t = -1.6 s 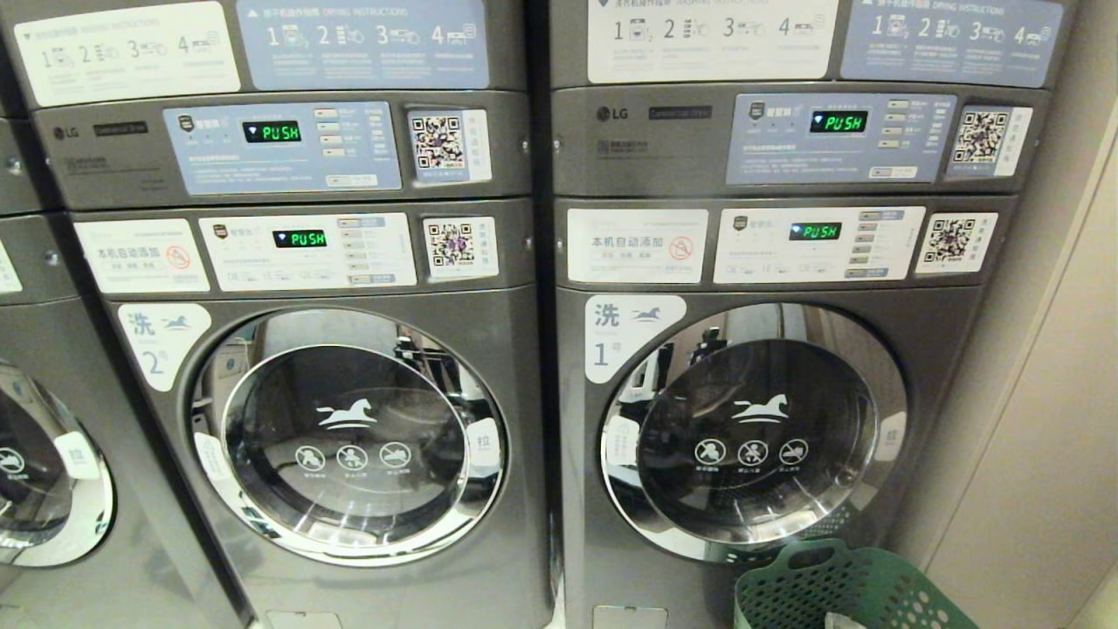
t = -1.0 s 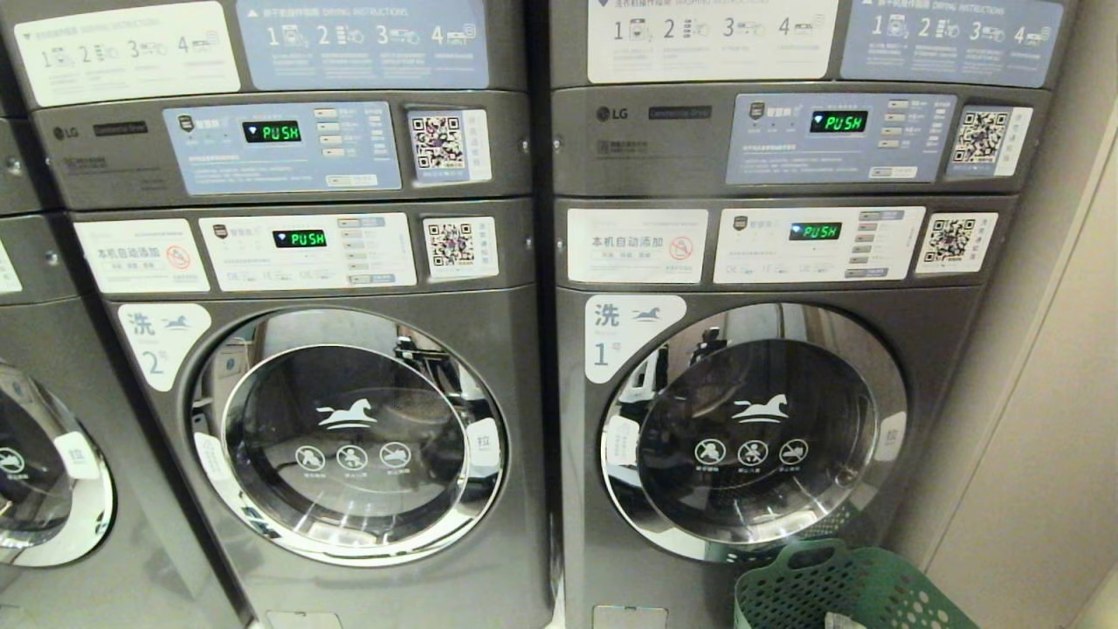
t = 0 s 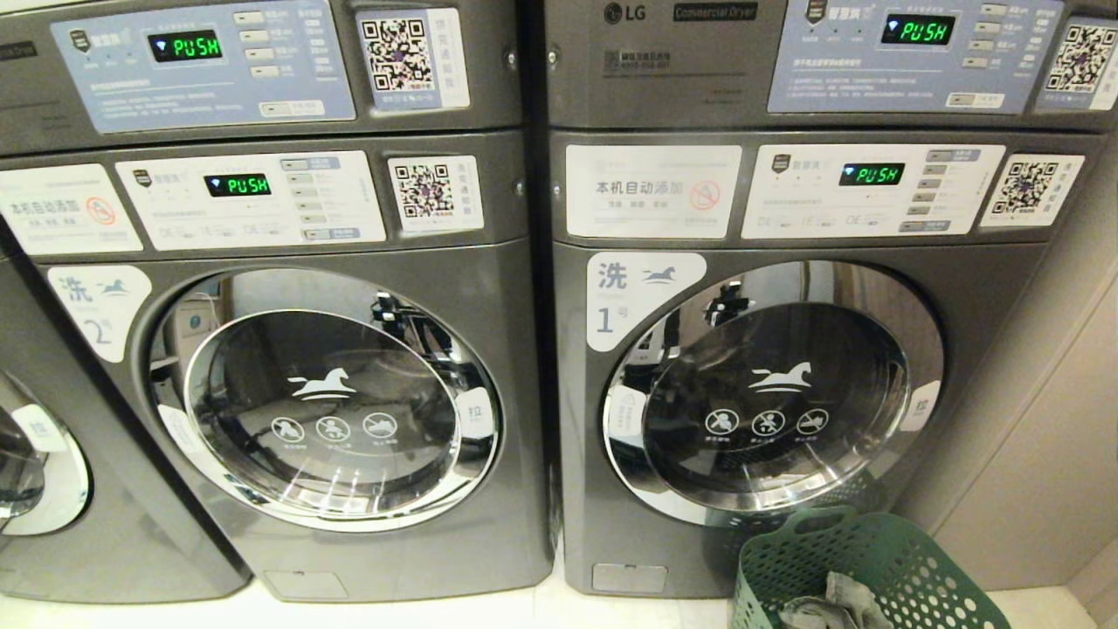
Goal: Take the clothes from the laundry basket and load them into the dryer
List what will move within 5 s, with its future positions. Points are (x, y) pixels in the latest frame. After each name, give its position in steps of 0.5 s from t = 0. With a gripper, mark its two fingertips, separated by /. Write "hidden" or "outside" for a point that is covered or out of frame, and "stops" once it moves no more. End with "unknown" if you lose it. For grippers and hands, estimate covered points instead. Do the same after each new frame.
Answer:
grey denim garment: (837, 610) (841, 596) (845, 580) (851, 561) (856, 542) (860, 529) stops
right gripper: outside outside outside outside outside outside outside (1014, 578)/(1026, 512) (945, 530)/(977, 466) (920, 522)/(952, 465) (899, 512)/(930, 464)

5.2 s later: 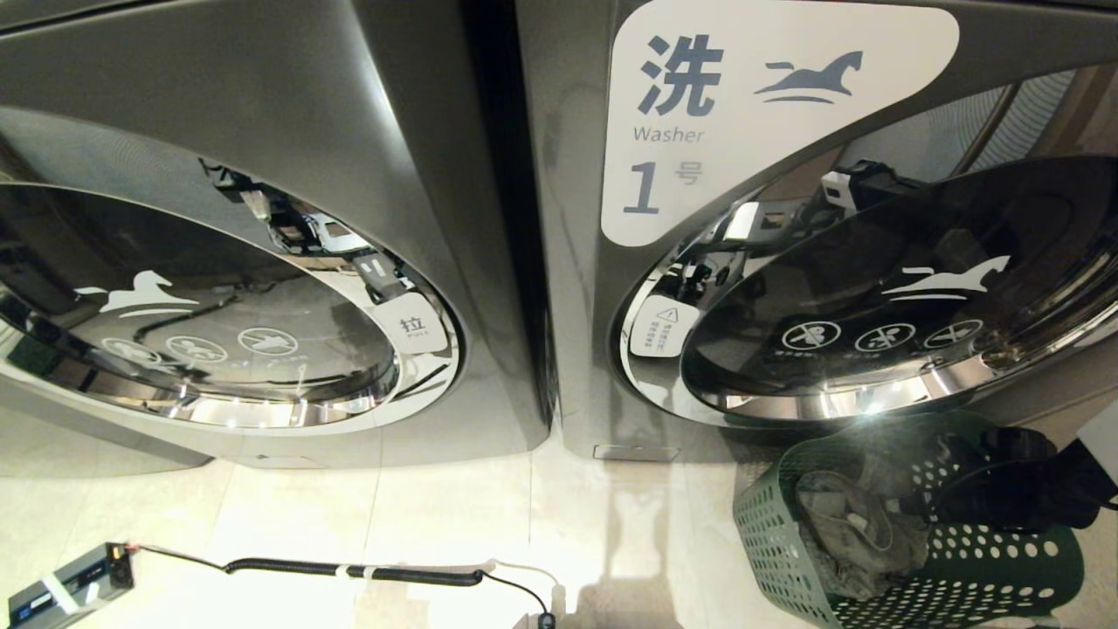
grey denim garment: (861, 526) (861, 526) (861, 527) (863, 530) (864, 533) (912, 510) (964, 487) (997, 520) (996, 543) (994, 559) (1007, 529)
right gripper: (891, 508)/(922, 463) (866, 508)/(888, 460) (855, 508)/(870, 472) (864, 505)/(874, 481) (875, 502)/(881, 487) (937, 474)/(941, 462) (1053, 475)/(1057, 461) outside outside outside outside

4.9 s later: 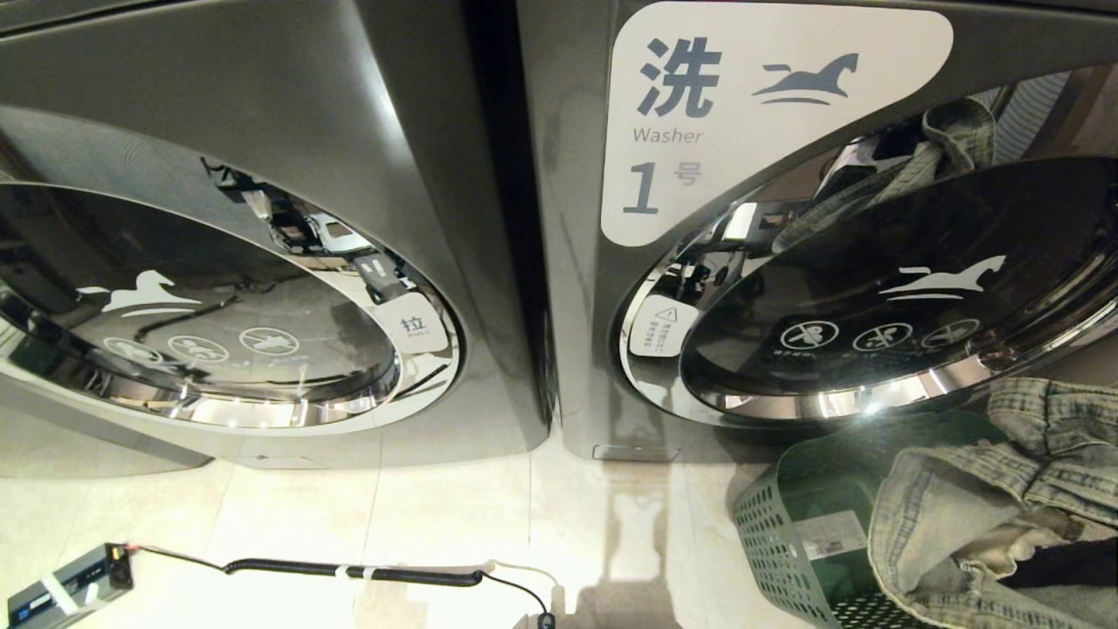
grey denim garment: (1010, 521) (998, 552) (986, 583) (982, 593) stops

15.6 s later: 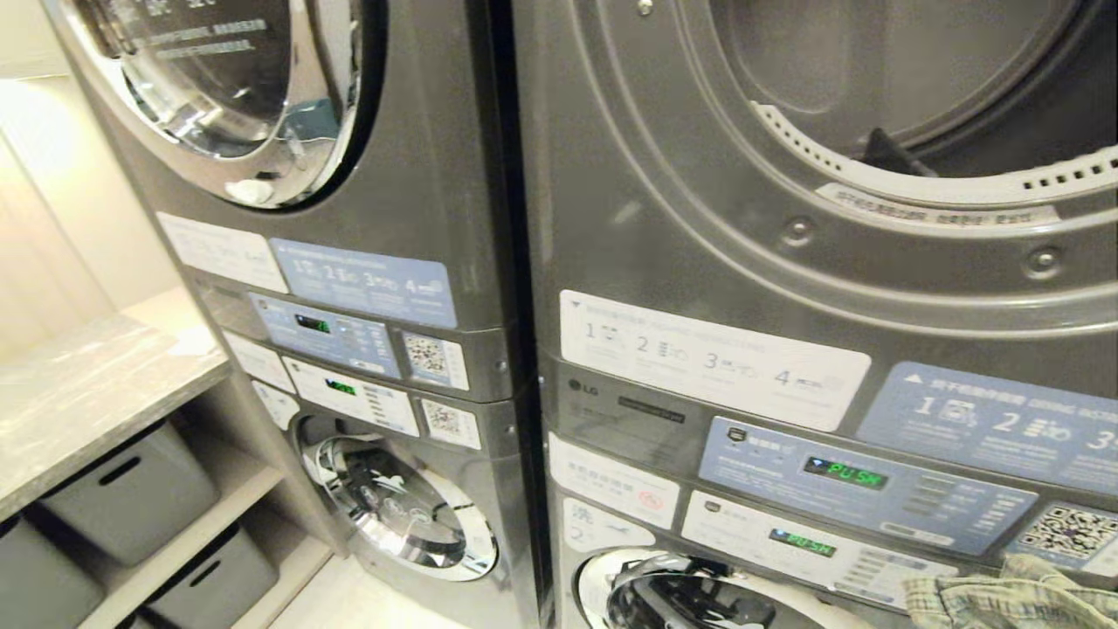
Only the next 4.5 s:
grey denim garment: (1008, 603) (1005, 602) (1017, 527) (1041, 338) (1064, 149) (1013, 88) (992, 91) (992, 96) (978, 128) (957, 165)

